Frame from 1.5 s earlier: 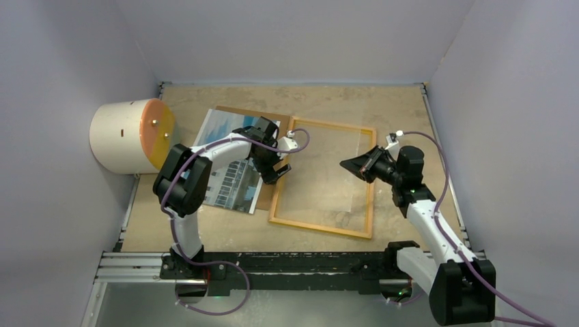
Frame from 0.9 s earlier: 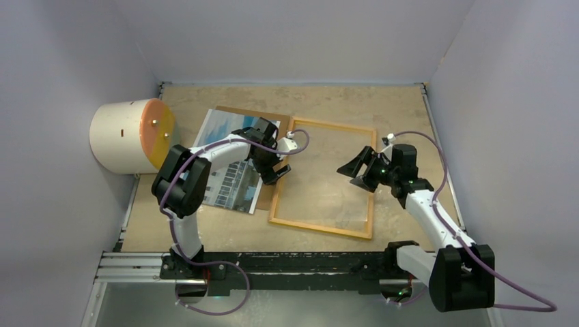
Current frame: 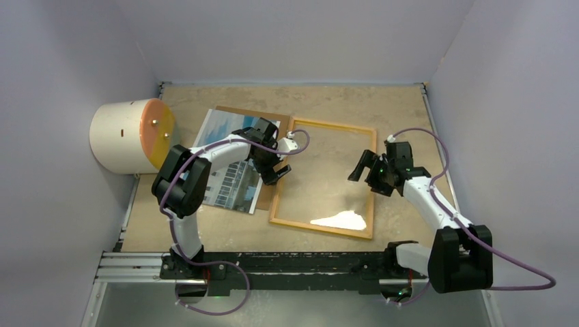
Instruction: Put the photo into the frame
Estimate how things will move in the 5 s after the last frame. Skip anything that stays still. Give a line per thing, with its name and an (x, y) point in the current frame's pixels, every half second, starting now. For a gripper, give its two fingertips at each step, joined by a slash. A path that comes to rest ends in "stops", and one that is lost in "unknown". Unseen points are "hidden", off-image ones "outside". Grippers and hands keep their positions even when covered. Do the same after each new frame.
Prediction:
wooden picture frame: (327, 174) (333, 175) (338, 175) (340, 176) stops
clear glass pane: (327, 174) (333, 175) (338, 175) (340, 176) stops
robot's left gripper: (265, 164)/(276, 184) (265, 164)/(276, 184) (275, 160)/(285, 180) (275, 144)/(287, 163) (185, 107)/(206, 122) (174, 110)/(194, 125) (175, 116)/(193, 131) (184, 122)/(205, 136) (187, 132)/(208, 145) (197, 142)/(216, 155) (177, 132)/(197, 147)
robot's right gripper: (349, 178)/(370, 188) (355, 174)/(377, 185) (356, 166)/(376, 179) (346, 160)/(364, 173) (278, 159)/(299, 165) (269, 171)/(291, 176) (268, 172)/(289, 178) (267, 166)/(285, 175) (268, 163)/(285, 174) (268, 160)/(283, 171) (276, 153)/(292, 163)

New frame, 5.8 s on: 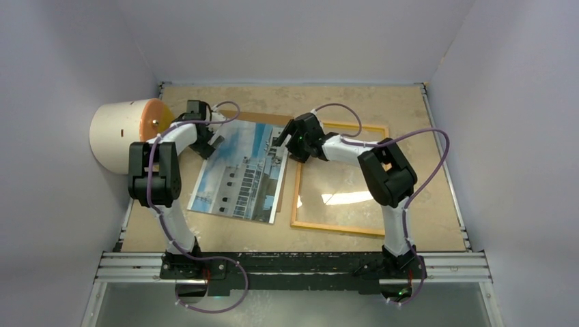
photo of a building: (241, 169) (241, 169) (241, 170) (242, 170) (242, 170) (242, 169) (241, 169) (241, 168) (251, 157) (342, 133) (381, 141)
robot's right gripper: (276, 144)/(291, 156) (278, 140)/(294, 151) (279, 138)/(294, 148) (282, 131)/(298, 139) (280, 127)/(294, 134) (283, 131)/(291, 136) (281, 126)/(288, 130) (274, 132)/(277, 134) (276, 120)/(276, 120) (391, 88)/(391, 88) (376, 73)/(376, 73)

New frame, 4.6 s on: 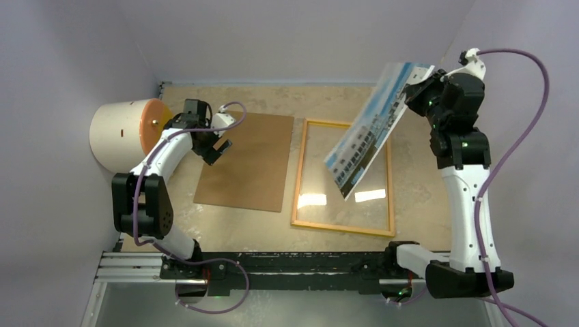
photo of a building: (374, 126) (384, 147) (366, 165) (348, 182) (347, 180) (349, 180) (351, 180) (349, 178) stops
robot's left gripper: (194, 142)/(214, 160) (194, 142)/(214, 160) (193, 141)/(213, 159) (192, 142)/(212, 160) (192, 142)/(211, 160) (192, 142)/(211, 160) (192, 142)/(211, 160) (192, 142)/(211, 160) (191, 142)/(211, 160) (182, 135)/(202, 152) (179, 138)/(200, 152)
robot's right gripper: (409, 87)/(409, 87) (354, 92)/(354, 92) (343, 131)/(343, 131) (340, 128)/(340, 128) (339, 124)/(339, 124) (337, 126)/(337, 126) (344, 127)/(344, 127) (336, 128)/(346, 132) (321, 120)/(343, 130) (299, 123)/(321, 134) (273, 153)/(295, 161)

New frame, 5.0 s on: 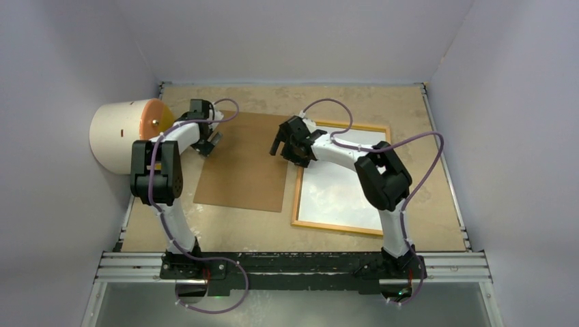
brown backing board: (246, 160) (246, 160) (247, 158) (248, 156) (250, 155) (250, 147) (262, 129) (254, 124) (254, 124) (255, 126) (263, 138)
robot's left gripper: (180, 139)/(200, 152) (187, 142)/(207, 155) (189, 141)/(208, 155) (189, 141)/(208, 154) (203, 141)/(222, 155) (211, 125)/(228, 143) (214, 135)/(219, 169) (209, 141)/(214, 171) (208, 134)/(209, 136) (210, 132)/(211, 134) (216, 138)/(216, 139)
robot's right gripper: (274, 153)/(295, 162) (268, 149)/(288, 160) (273, 144)/(285, 159) (268, 123)/(272, 137) (266, 139)/(271, 148) (277, 142)/(277, 142) (284, 126)/(284, 126) (284, 122)/(284, 122) (280, 122)/(280, 124) (294, 125)/(304, 136) (309, 141)/(318, 118)

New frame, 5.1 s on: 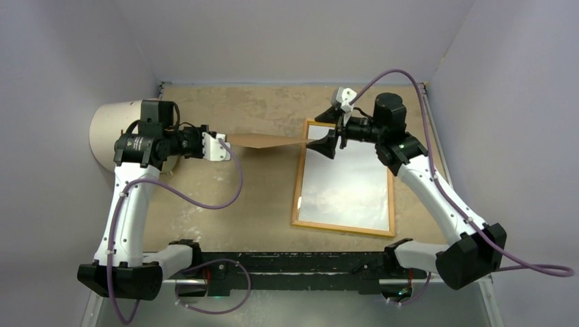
wooden picture frame: (344, 176) (344, 176) (344, 176) (344, 176) (344, 176) (344, 176) (344, 176) (344, 176) (333, 174) (304, 170) (300, 170)
photo of a building: (346, 176) (346, 176) (346, 176) (346, 176) (346, 176) (346, 176) (346, 176) (346, 176) (334, 174) (305, 170) (301, 170)
brown backing board: (265, 141) (258, 141) (257, 127) (277, 113) (330, 117) (361, 124) (369, 131) (365, 134) (359, 140) (345, 147) (323, 157)
robot's left gripper: (216, 138)/(216, 140) (216, 138)/(216, 140) (211, 96)/(219, 126) (205, 75)/(227, 103) (243, 126)/(257, 148) (282, 141)/(296, 156) (295, 142)/(308, 155) (297, 147)/(308, 159) (291, 147)/(300, 158) (253, 144)/(264, 155) (235, 141)/(251, 157)
robot's right gripper: (306, 145)/(313, 120) (287, 158)/(288, 142) (282, 130)/(282, 130) (293, 111)/(293, 111) (367, 91)/(367, 91) (405, 105)/(405, 105) (407, 109)/(407, 109) (404, 113)/(404, 113) (399, 117)/(399, 117) (382, 126)/(382, 126) (354, 131)/(354, 131)

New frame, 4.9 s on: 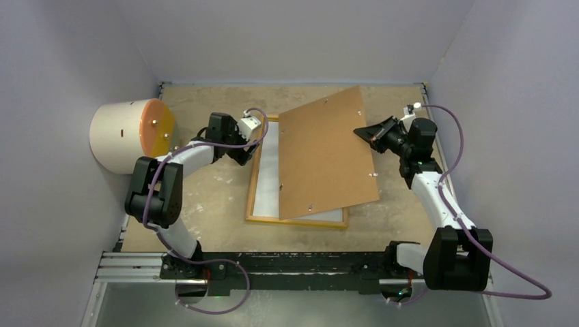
brown backing board: (324, 155) (315, 162) (306, 161) (301, 161) (298, 162) stops
robot's left gripper: (237, 143)/(252, 157) (234, 140)/(250, 158) (227, 156)/(242, 175) (231, 155)/(244, 174) (235, 157)/(248, 176) stops
robot's right gripper: (356, 130)/(356, 130) (344, 138)/(344, 138) (333, 138)/(333, 138) (331, 139)/(331, 139) (325, 143)/(325, 143) (318, 147)/(325, 153) (307, 152)/(327, 161) (308, 153)/(331, 159) (308, 159)/(331, 164) (308, 158)/(332, 162) (313, 144)/(334, 151)

